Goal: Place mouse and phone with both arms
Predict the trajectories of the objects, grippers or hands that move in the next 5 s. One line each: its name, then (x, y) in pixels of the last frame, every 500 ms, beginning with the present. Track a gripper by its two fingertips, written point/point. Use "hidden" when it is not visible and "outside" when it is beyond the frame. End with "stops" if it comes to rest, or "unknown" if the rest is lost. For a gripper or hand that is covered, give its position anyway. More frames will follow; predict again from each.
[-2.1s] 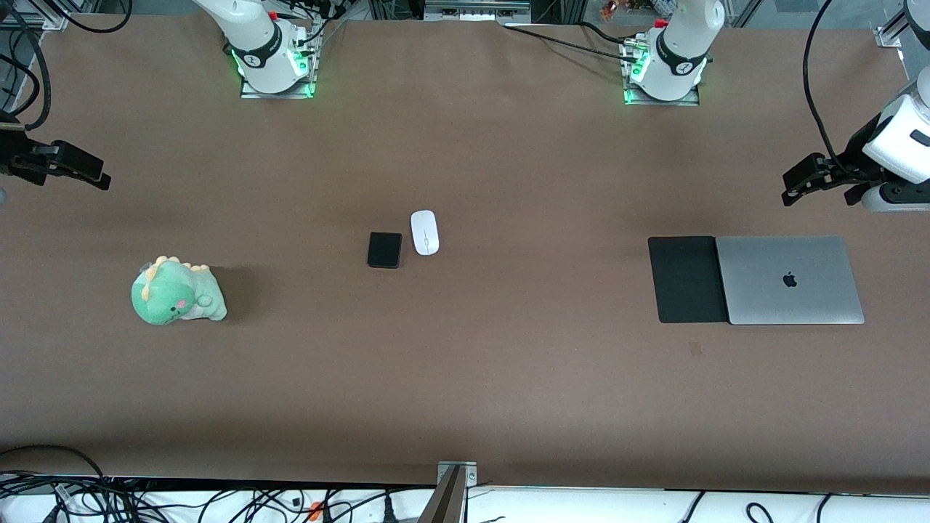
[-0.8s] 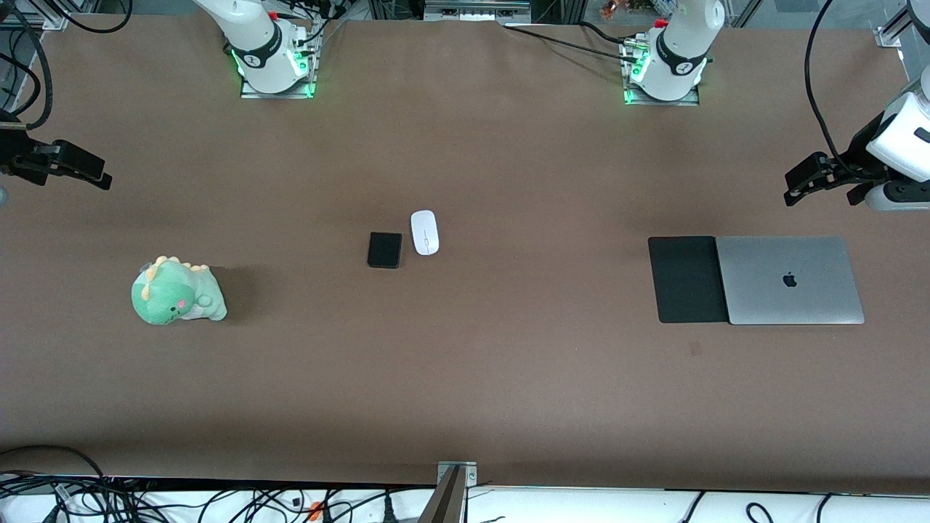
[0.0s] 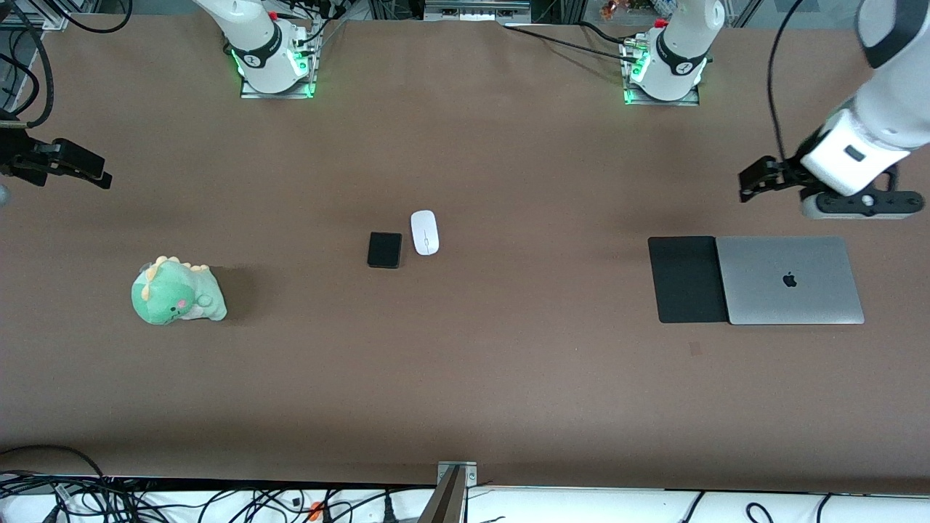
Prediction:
white computer mouse: (424, 232) (424, 232) (424, 232) (424, 232) (424, 232) (424, 232) (424, 232) (428, 238) (439, 246) (527, 255) (614, 264)
robot's left gripper: (743, 196)/(799, 197) (615, 204)/(664, 201) (503, 223)/(547, 219) (447, 222)/(487, 218) (419, 220)/(456, 213) (403, 225)/(438, 217) (403, 227)/(438, 219) (409, 228)/(438, 222) (419, 244)/(442, 239) (484, 278)/(509, 274) (594, 269)/(620, 269)
robot's right gripper: (47, 180)/(107, 183) (47, 180)/(106, 183) (48, 180)/(107, 183) (56, 181)/(115, 182) (63, 174)/(122, 174) (78, 173)/(136, 172) (88, 176)/(145, 175) (96, 179)/(153, 177) (105, 183)/(161, 180) (144, 194)/(195, 191) (218, 223)/(266, 226)

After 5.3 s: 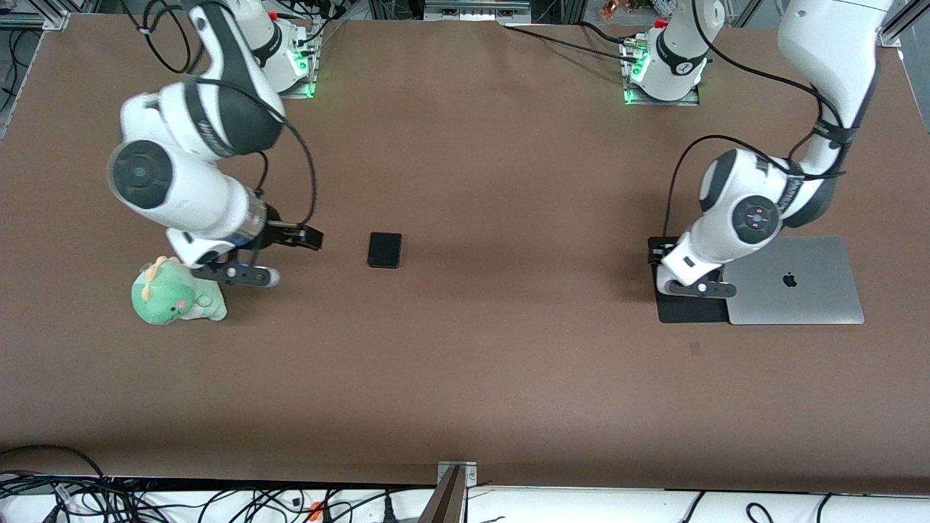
white computer mouse: (671, 270) (697, 270) stops
small black phone: (384, 250) (384, 250) (384, 250) (384, 250) (384, 250) (384, 250) (380, 253) (333, 268) (290, 281) (277, 282) (276, 282)
robot's left gripper: (654, 262)/(680, 264) (685, 263)/(710, 264) (685, 273)/(724, 274) (721, 273)/(768, 271) (790, 223)/(850, 219) (799, 208)/(860, 203) (797, 195)/(860, 191) (797, 195)/(857, 189) (796, 195)/(857, 190) (771, 198)/(830, 197) (772, 200)/(830, 199)
robot's right gripper: (269, 240)/(314, 245) (332, 250)/(372, 255) (358, 251)/(396, 255) (367, 249)/(404, 251) (363, 252)/(400, 253) (366, 253)/(401, 254) (364, 253)/(394, 254) (316, 274)/(347, 270) (275, 287)/(305, 282) (261, 289)/(292, 283) (253, 281)/(290, 277)

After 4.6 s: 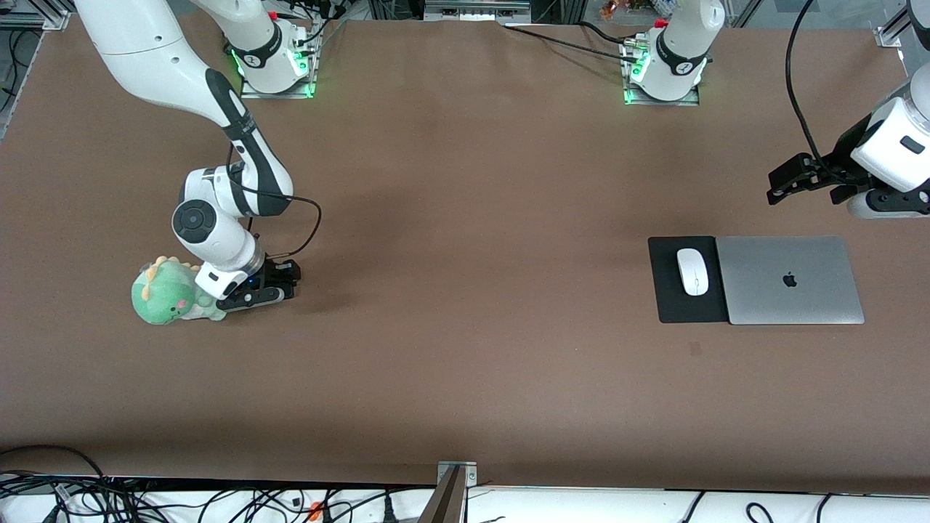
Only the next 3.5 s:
robot's right gripper: (261, 289)/(292, 283) (252, 280)/(289, 276) (214, 261)/(255, 258) (142, 221)/(187, 219) (79, 168)/(133, 168) (56, 155)/(113, 157) (27, 156)/(86, 161) (27, 159)/(87, 163)

